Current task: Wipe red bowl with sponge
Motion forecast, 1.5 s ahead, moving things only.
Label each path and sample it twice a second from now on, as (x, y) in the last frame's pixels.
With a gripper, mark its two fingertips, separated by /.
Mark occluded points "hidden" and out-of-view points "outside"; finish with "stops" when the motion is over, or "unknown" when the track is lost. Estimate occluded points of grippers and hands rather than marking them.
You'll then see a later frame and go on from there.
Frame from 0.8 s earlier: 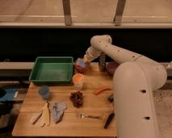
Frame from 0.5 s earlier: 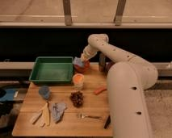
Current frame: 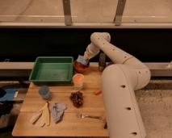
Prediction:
robot's right gripper: (89, 58)/(90, 58) (95, 58)/(96, 58) (93, 60)/(94, 60) (88, 59)/(89, 59)

